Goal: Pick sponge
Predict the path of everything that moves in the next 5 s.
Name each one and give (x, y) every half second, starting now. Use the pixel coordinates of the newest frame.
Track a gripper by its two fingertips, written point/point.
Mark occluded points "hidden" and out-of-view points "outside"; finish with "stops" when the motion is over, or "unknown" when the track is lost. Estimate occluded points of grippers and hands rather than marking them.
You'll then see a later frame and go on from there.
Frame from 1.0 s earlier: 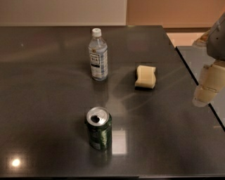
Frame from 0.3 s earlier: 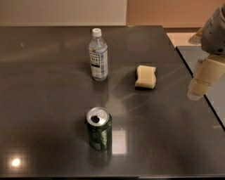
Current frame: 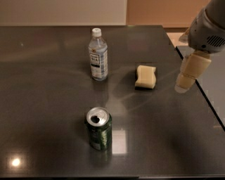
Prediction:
yellow sponge: (146, 77) (146, 77) (146, 77) (146, 77) (146, 77) (146, 76) (146, 77) (147, 78) (147, 79) (147, 73) (148, 65)
robot gripper: (180, 91)/(179, 40) (162, 90)/(165, 45) (151, 93)/(154, 51) (142, 95)/(146, 57) (137, 98)/(141, 63) (136, 98)/(141, 66) (137, 94)/(140, 68) (137, 89)/(140, 69) (138, 87)/(140, 70) (139, 81)/(140, 68) (139, 71)/(140, 59)

